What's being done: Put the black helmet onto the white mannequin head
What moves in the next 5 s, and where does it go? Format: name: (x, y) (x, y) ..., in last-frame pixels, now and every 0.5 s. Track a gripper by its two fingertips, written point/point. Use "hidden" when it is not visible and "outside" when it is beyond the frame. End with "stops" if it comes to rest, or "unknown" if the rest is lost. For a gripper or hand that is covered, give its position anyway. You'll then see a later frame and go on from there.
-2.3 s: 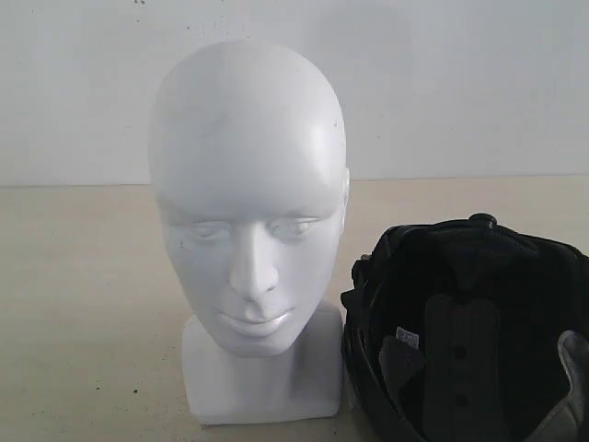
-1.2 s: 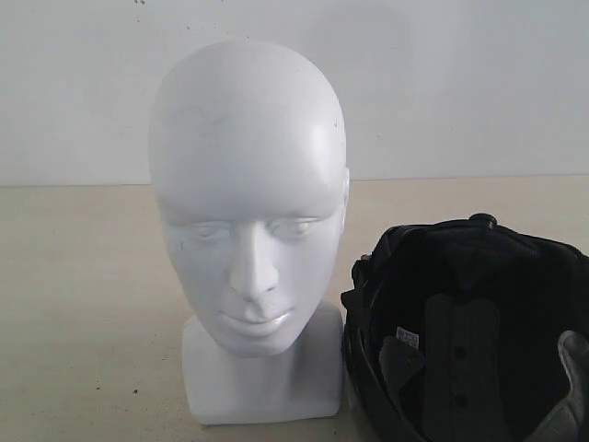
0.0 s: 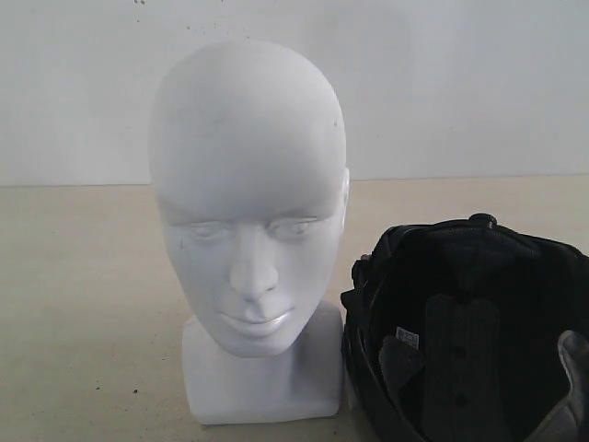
black helmet with tinted visor: (477, 343) (477, 343) (477, 343) (477, 343) (499, 347) (521, 351) (543, 355) (556, 335) (549, 316) (529, 297) (510, 279)
robot's right gripper: (559, 43)/(559, 44) outside (422, 290)/(498, 280) (290, 386)/(378, 364) (320, 414)/(355, 404) outside/(478, 429) outside outside/(474, 434) outside/(449, 424) (399, 430)/(441, 421) (375, 286)/(417, 300)

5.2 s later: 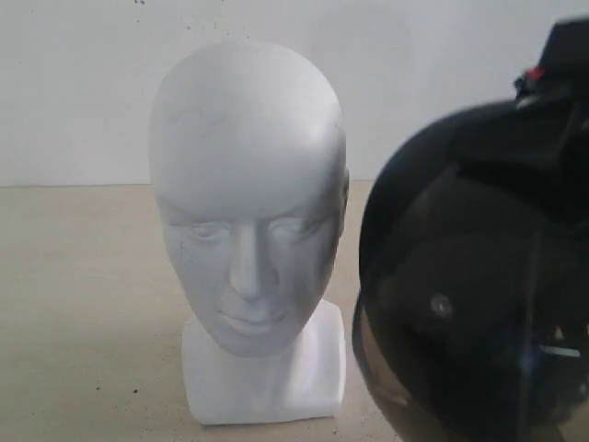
black helmet with tinted visor: (502, 272) (350, 136) (198, 0) (138, 0) (147, 5) (170, 14) (212, 23) (212, 25) stops
robot's right gripper: (396, 201)/(434, 226) outside outside outside outside outside outside outside outside outside outside

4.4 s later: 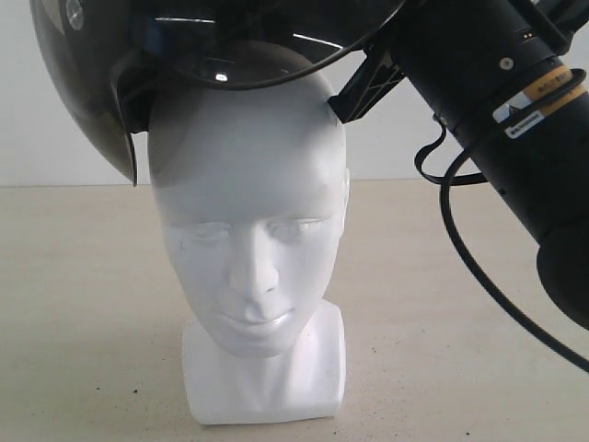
black helmet with tinted visor: (211, 27) (210, 28) (209, 30) (209, 31) (209, 32) (213, 33) (219, 39) (221, 72) (221, 95) (221, 106) (221, 109)
robot's right gripper: outside outside outside outside outside outside outside outside/(231, 12) (222, 1)/(218, 63) outside/(257, 69) (338, 38)/(338, 39)

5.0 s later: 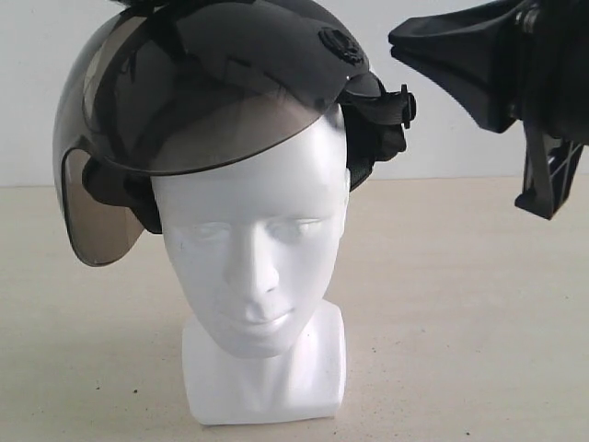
black helmet with tinted visor: (221, 109) (221, 109) (226, 116) (230, 123) (230, 126) (224, 123) (224, 123) (223, 122) (223, 122) (227, 124) (235, 148)
robot's left gripper: outside outside outside (298, 0)/outside outside outside outside outside (186, 15)/(187, 14) outside (206, 31)/(207, 31)
robot's right gripper: (338, 38)/(338, 39) (388, 51)/(388, 52) (398, 49)/(398, 50) (398, 40)/(398, 41) (397, 17)/(397, 18) (397, 14)/(397, 15) (412, 26)/(412, 27) (412, 31)/(413, 32) (412, 23)/(412, 24) stops

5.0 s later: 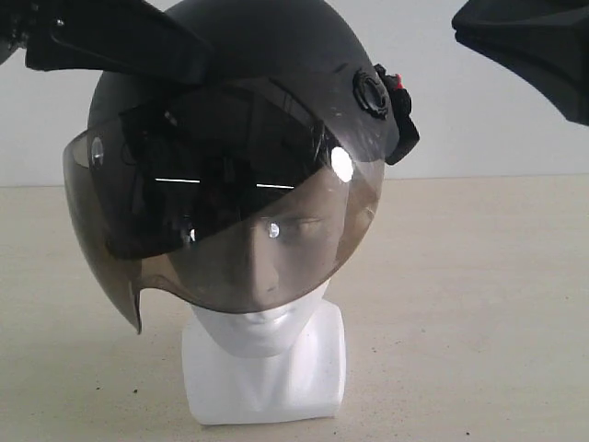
black helmet with tinted visor: (235, 147) (235, 151) (235, 154) (234, 154) (234, 154) (236, 154) (236, 154) (236, 155) (236, 157) stops
robot's left gripper: (197, 24)/(198, 23) (236, 34)/(237, 33) outside outside (130, 35)/(130, 33) (162, 9)/(163, 6) (162, 9)/(163, 6) (162, 9)/(163, 6) (162, 9)/(163, 7) outside (210, 19)/(211, 16)
robot's right gripper: (412, 22)/(412, 23) outside outside outside (179, 11)/(180, 11) (151, 3)/(152, 4) (274, 75)/(275, 76) (239, 17)/(240, 18) (278, 89)/(279, 89) (360, 175)/(360, 175) (387, 83)/(387, 83)

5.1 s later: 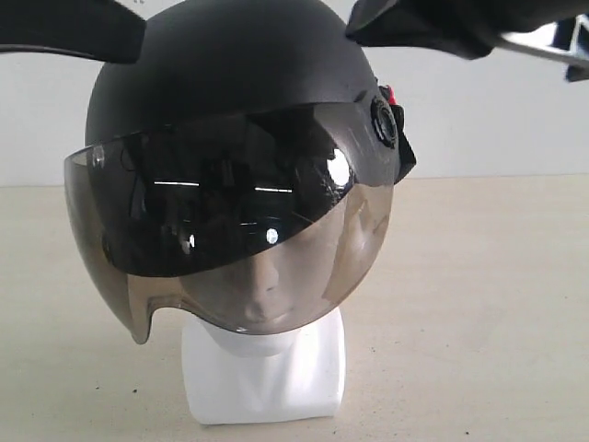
black helmet with tinted visor: (237, 160) (235, 163) (234, 165) (234, 165) (239, 169) (239, 173) (235, 173) (234, 172) (231, 171) (237, 171) (250, 168)
robot's left gripper: (160, 7)/(161, 5) (123, 51)/(124, 50) (118, 0)/outside (93, 26)/(94, 24) (147, 103)/(148, 101) (138, 52)/(139, 49) outside (70, 89)/(72, 88) (67, 66)/(68, 65) (115, 69)/(116, 67) (138, 155)/(139, 155)
robot's right gripper: (325, 22)/(326, 22) (274, 92)/(275, 92) (347, 148)/(347, 148) (366, 54)/(367, 54) (353, 33)/(354, 33) (362, 20)/(363, 20) (403, 69)/(404, 70) (252, 110)/(253, 110) (253, 128)/(254, 128) (252, 130)/(253, 130) (251, 150)/(252, 150)

